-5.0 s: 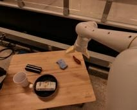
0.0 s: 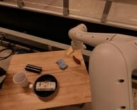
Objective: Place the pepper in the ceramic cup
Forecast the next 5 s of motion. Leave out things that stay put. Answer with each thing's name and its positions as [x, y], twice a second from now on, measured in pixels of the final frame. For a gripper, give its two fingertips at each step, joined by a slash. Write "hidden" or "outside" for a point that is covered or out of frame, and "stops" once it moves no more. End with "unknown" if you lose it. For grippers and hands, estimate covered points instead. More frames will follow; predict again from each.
robot gripper: [68, 56]/[86, 48] [68, 56]/[86, 49] [69, 56]/[86, 49] [70, 57]/[85, 51] [70, 58]/[83, 52] [70, 58]/[82, 53] [71, 59]/[81, 54] [72, 60]/[80, 56] [72, 61]/[79, 57] [73, 62]/[78, 59] [73, 62]/[77, 60]

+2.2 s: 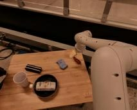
dark red pepper: [77, 60] [77, 60] [76, 60] [76, 60] [76, 60] [76, 60] [74, 60] [71, 60] [67, 61] [64, 61] [60, 62]
robot gripper: [70, 57]/[83, 52] [71, 58]/[82, 53] [71, 59]/[81, 55] [72, 60]/[80, 56] [72, 61]/[79, 58] [73, 62]/[78, 59] [72, 63]/[76, 60] [69, 63]/[72, 61] [65, 64]/[69, 61] [62, 64]/[65, 61] [59, 65]/[62, 61]

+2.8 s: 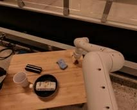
dark red pepper: [75, 60] [72, 60] [68, 61] [65, 61] [62, 61] [58, 62] [55, 62] [51, 63] [48, 63] [44, 63] [41, 64]
robot gripper: [73, 62]/[77, 60] [70, 63]/[74, 60] [67, 63]/[70, 61] [63, 64]/[67, 61] [60, 64]/[63, 61] [57, 65]/[60, 62] [54, 65]/[56, 62] [50, 66]/[52, 62] [47, 66]/[49, 62] [44, 67]/[45, 63] [40, 67]/[42, 63]

